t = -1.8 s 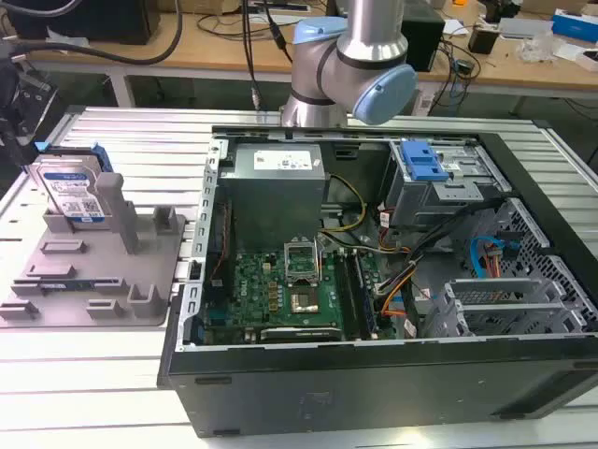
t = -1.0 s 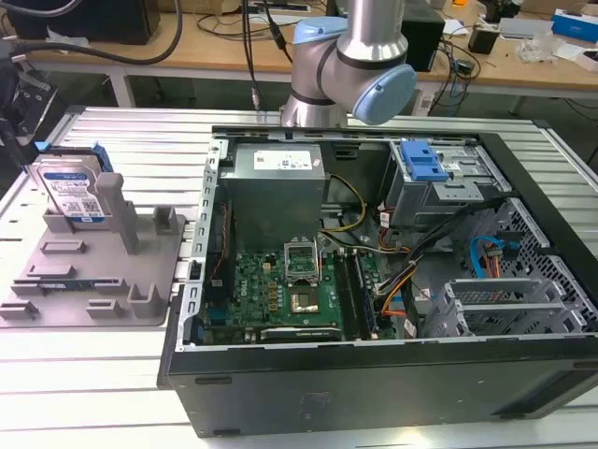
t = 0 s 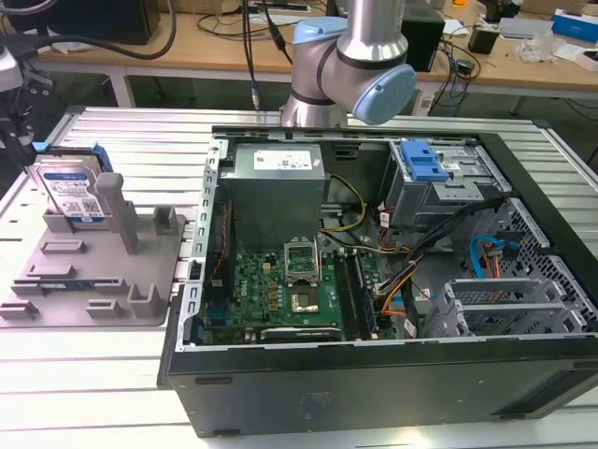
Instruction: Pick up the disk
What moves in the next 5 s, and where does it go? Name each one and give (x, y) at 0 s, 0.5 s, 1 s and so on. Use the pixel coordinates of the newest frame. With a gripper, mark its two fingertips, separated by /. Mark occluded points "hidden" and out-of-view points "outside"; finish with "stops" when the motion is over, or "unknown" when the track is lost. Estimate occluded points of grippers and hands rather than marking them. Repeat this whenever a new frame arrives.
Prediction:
black robot gripper: (26, 170)/(35, 159) (27, 170)/(33, 159) (28, 170)/(32, 159) (28, 170)/(31, 159) (29, 170)/(30, 159) (29, 171)/(29, 159) (29, 171)/(28, 159) (27, 172)/(28, 159) (18, 175)/(34, 157) stops

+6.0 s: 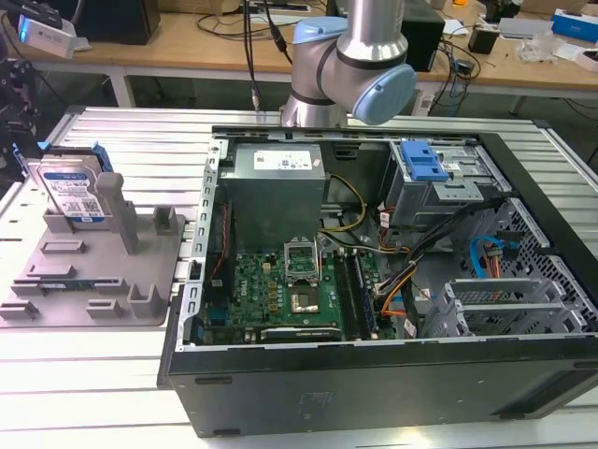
black robot gripper: (17, 180)/(35, 156) (21, 171)/(40, 148) (22, 160)/(41, 137) (21, 148)/(40, 126) (21, 148)/(40, 127) (20, 149)/(39, 127) (19, 149)/(39, 128) (19, 150)/(38, 129) (23, 155)/(42, 133) (27, 159)/(45, 137) (29, 162)/(47, 141)

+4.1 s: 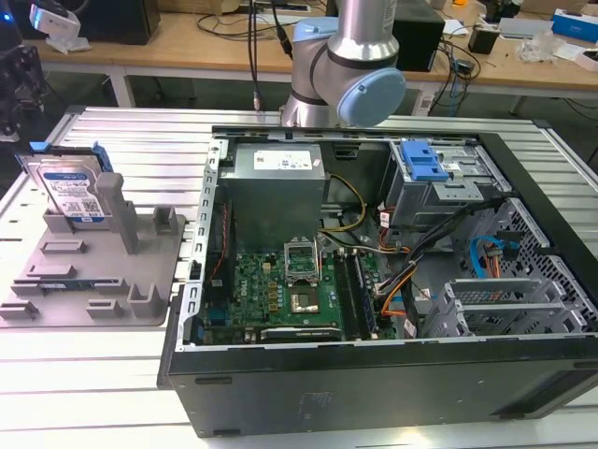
black robot gripper: (24, 156)/(43, 134) (28, 160)/(46, 138) (30, 163)/(47, 141) (31, 165)/(49, 143) (32, 166)/(50, 145) (32, 167)/(51, 147) (33, 168)/(52, 148) (34, 170)/(52, 149) stops

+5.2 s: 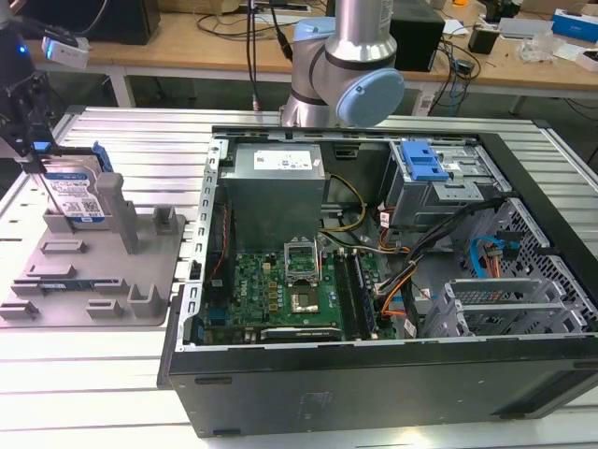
black robot gripper: (37, 173)/(53, 153) (38, 174)/(52, 155) (39, 174)/(51, 157) (40, 175)/(50, 159) (40, 175)/(49, 161) (41, 175)/(49, 163) stops

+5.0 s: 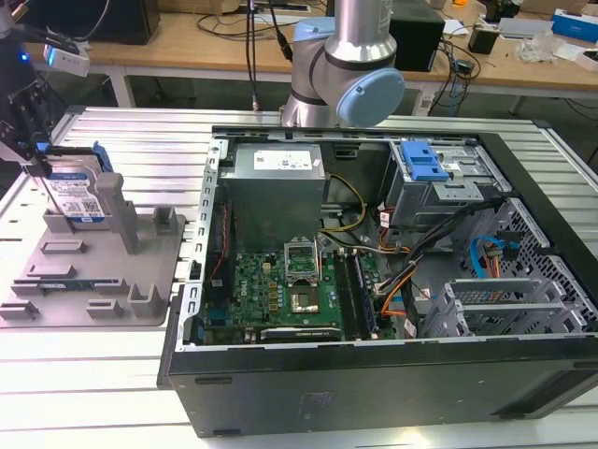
hard disk in blue caddy: (71, 185) (69, 181) (67, 177) (65, 172) (58, 156) (49, 137) (40, 118) (35, 106) (30, 93) (25, 81) (20, 68)
black robot gripper: (43, 176)/(48, 167) (40, 172)/(45, 163) (38, 168)/(43, 160) (34, 161)/(39, 153) (22, 141)/(27, 132) (10, 116)/(14, 108) (0, 96)/(3, 88) outside outside outside outside

